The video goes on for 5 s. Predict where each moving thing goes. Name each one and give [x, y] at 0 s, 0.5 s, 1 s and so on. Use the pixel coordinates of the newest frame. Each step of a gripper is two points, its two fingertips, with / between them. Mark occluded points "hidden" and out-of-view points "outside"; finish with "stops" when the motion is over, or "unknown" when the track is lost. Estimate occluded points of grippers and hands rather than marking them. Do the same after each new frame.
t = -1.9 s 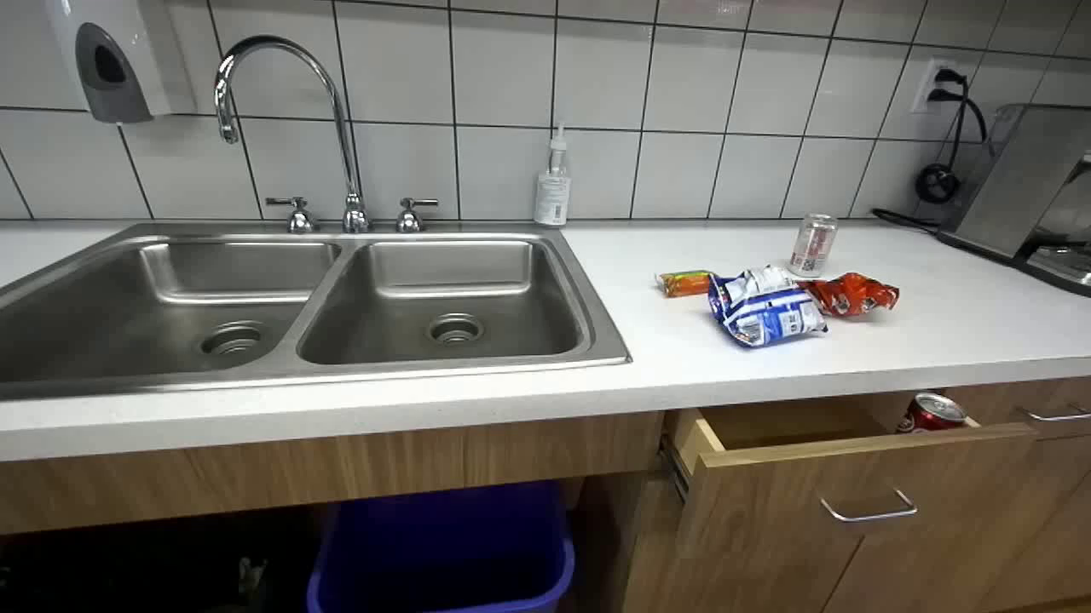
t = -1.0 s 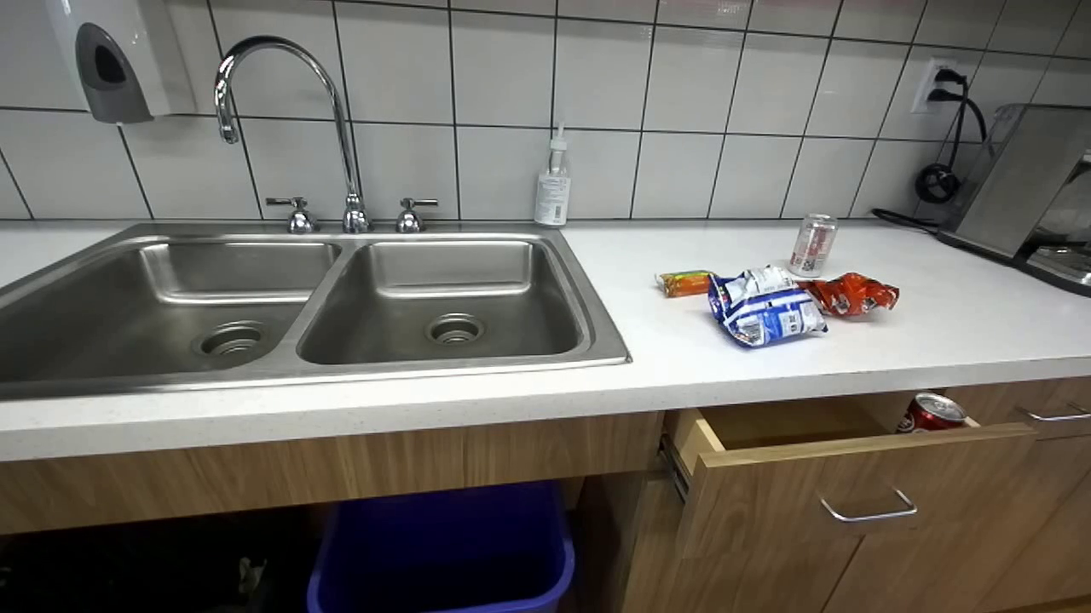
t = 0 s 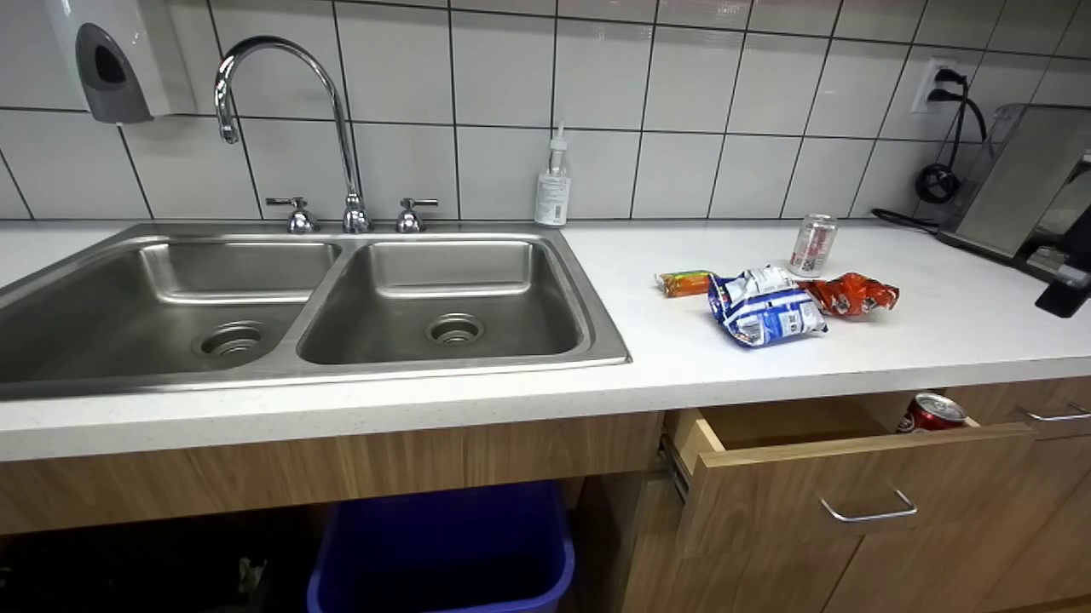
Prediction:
gripper: outside/[1056, 314] [1035, 331]/[979, 338] [987, 358]/[931, 370] [952, 383]/[897, 399] [926, 403]/[871, 420] [905, 413]/[849, 429] [885, 416]/[830, 430] [878, 425]/[824, 440] [877, 425]/[824, 441] [881, 429]/[826, 444] [890, 438]/[834, 453]

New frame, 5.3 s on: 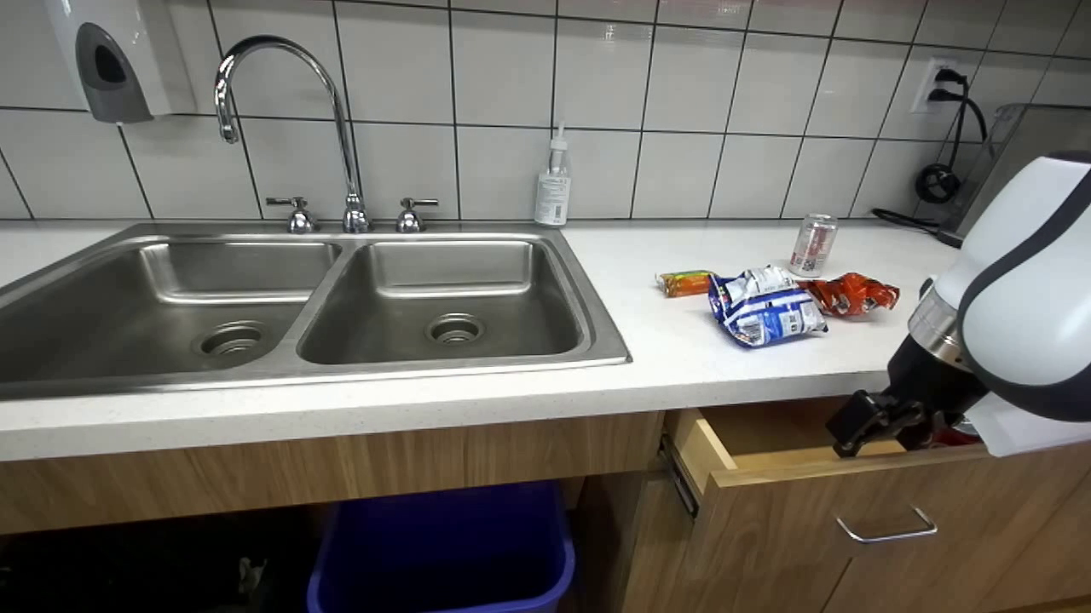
wooden drawer with metal handle: [856, 480] [860, 485] [864, 490] [867, 494] [873, 501] [880, 510] [885, 514] stops
red soda can: [943, 444] [949, 450] [956, 455] [961, 460] [973, 469] [989, 481] [997, 487] stops
gripper: [899, 444]/[842, 460] [919, 460]/[857, 475] [921, 463]/[858, 476] [923, 465]/[859, 478] [935, 482]/[870, 494] [951, 504]/[883, 513] [960, 516]/[891, 525] [964, 521]/[895, 530] [967, 522]/[898, 531] [970, 495]/[900, 501] [973, 449]/[904, 453]

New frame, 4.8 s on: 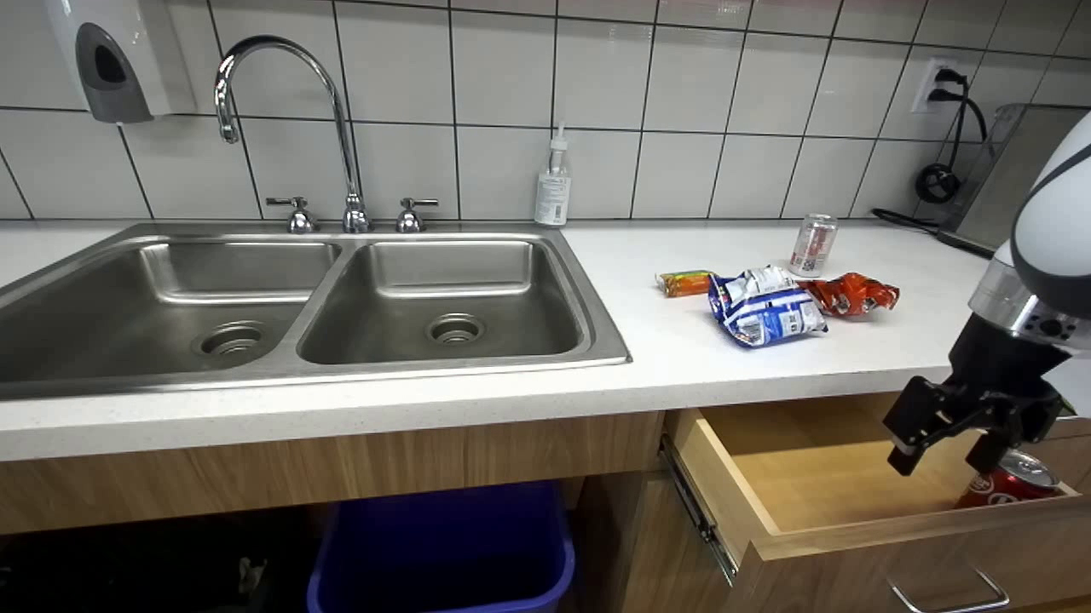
gripper: [971, 467]/[901, 472] [976, 423]/[909, 426] [978, 390]/[912, 393] [961, 361]/[899, 366] [935, 322]/[877, 328] [892, 296]/[840, 304] [855, 280]/[805, 287] [838, 275]/[790, 283] [833, 274]/[785, 281] stops

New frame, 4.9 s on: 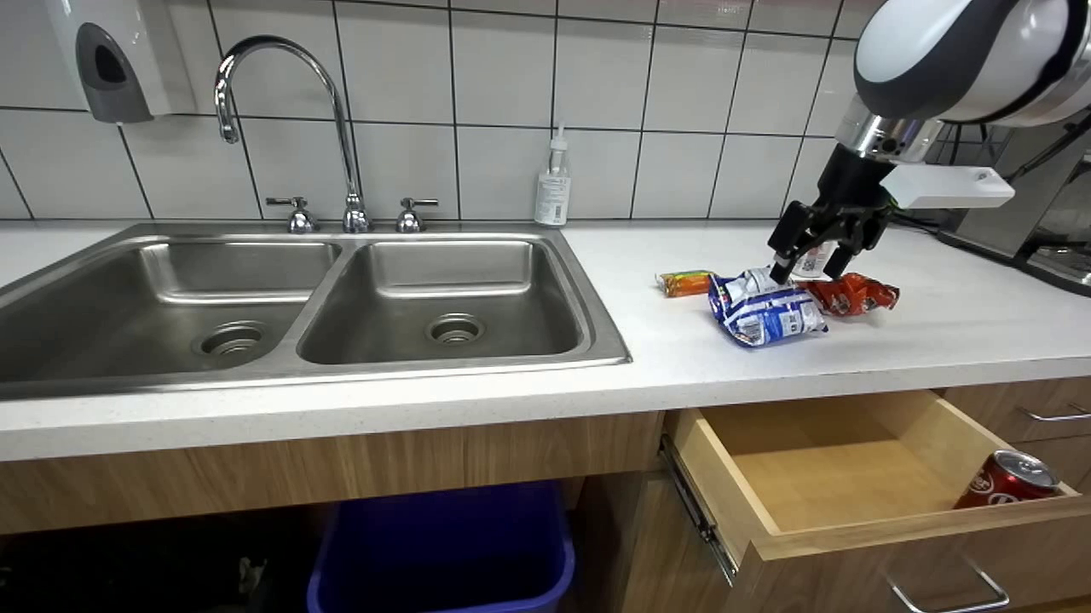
blue chip bag: [765, 308] [765, 308] [765, 308] [765, 308] [760, 303] [757, 302] [758, 304] [771, 314] [808, 327] [821, 368] [829, 413]
gripper: [827, 275]/[780, 282] [823, 270]/[776, 278] [816, 260]/[769, 267] [799, 259]/[754, 268] [781, 262]/[738, 270] [775, 269]/[733, 278] [773, 275]/[731, 284] [779, 296]/[737, 305] [784, 302]/[741, 313] [802, 312]/[758, 324] [826, 323]/[779, 336]

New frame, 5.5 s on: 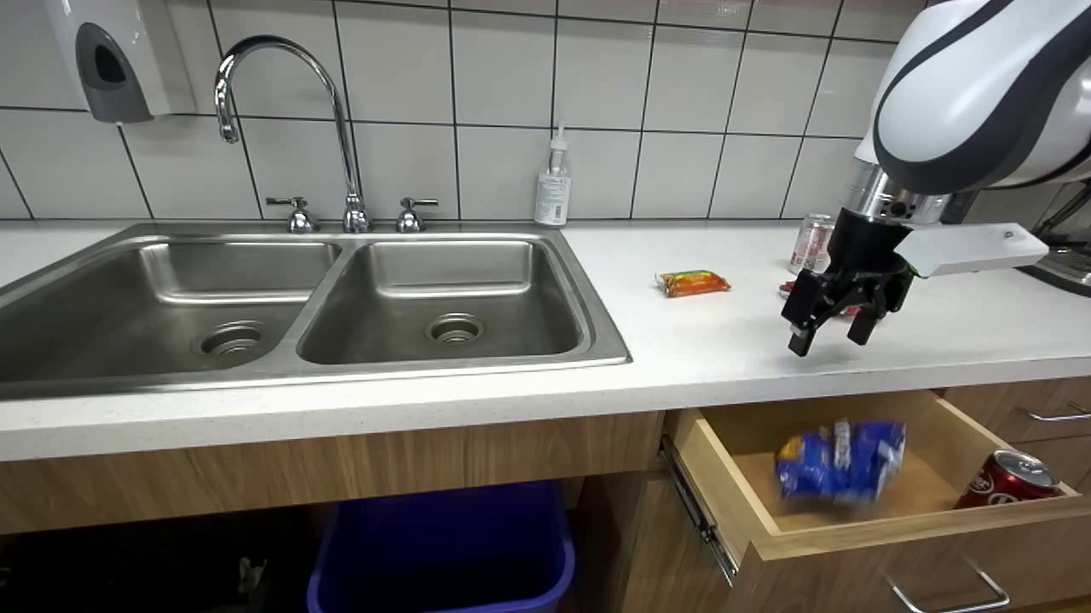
blue chip bag: [839, 461] [851, 485] [857, 495] stops
gripper: [851, 340]/[800, 353] [860, 352]/[802, 364] [860, 325]/[801, 336] [856, 288]/[798, 297] [853, 260]/[796, 266] [845, 245]/[790, 250] [830, 240]/[777, 244] [824, 251]/[773, 252] [839, 264]/[788, 266] [848, 282]/[796, 282] [844, 289]/[792, 290]

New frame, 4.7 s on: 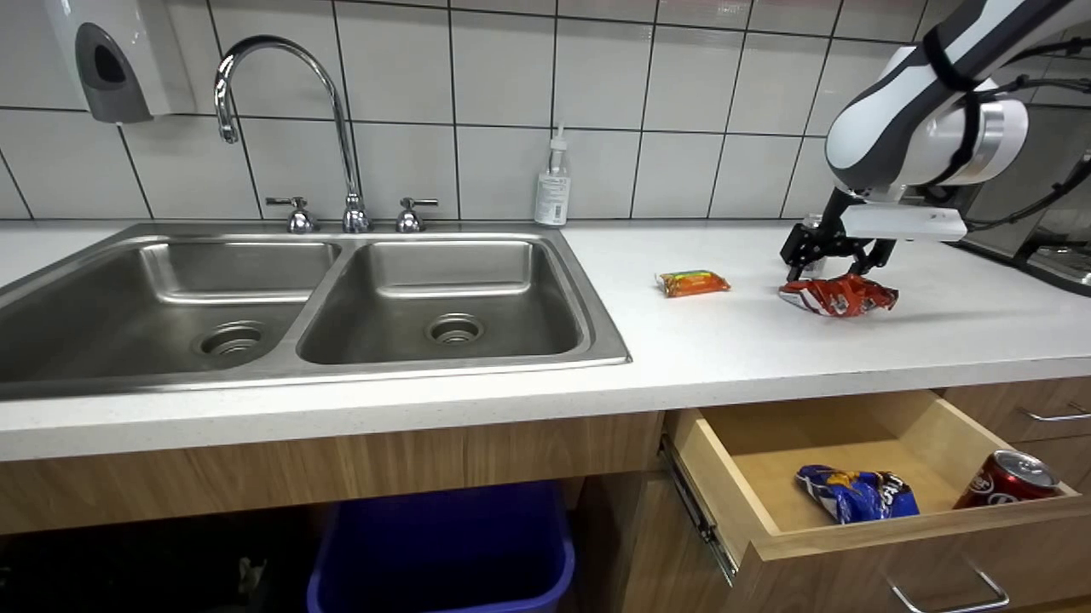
red Doritos bag: [840, 296] [842, 304] [853, 320] [870, 341] [887, 362] [878, 400] [843, 428] [832, 434] stops
gripper: [846, 285]/[795, 285] [846, 293]/[793, 293] [859, 307]/[804, 308] [876, 324]/[817, 325] [889, 339]/[827, 341] [894, 352]/[830, 355] [901, 367]/[834, 371] [914, 384]/[845, 389] [919, 393]/[848, 398] [928, 414]/[856, 422] [947, 438]/[871, 447]

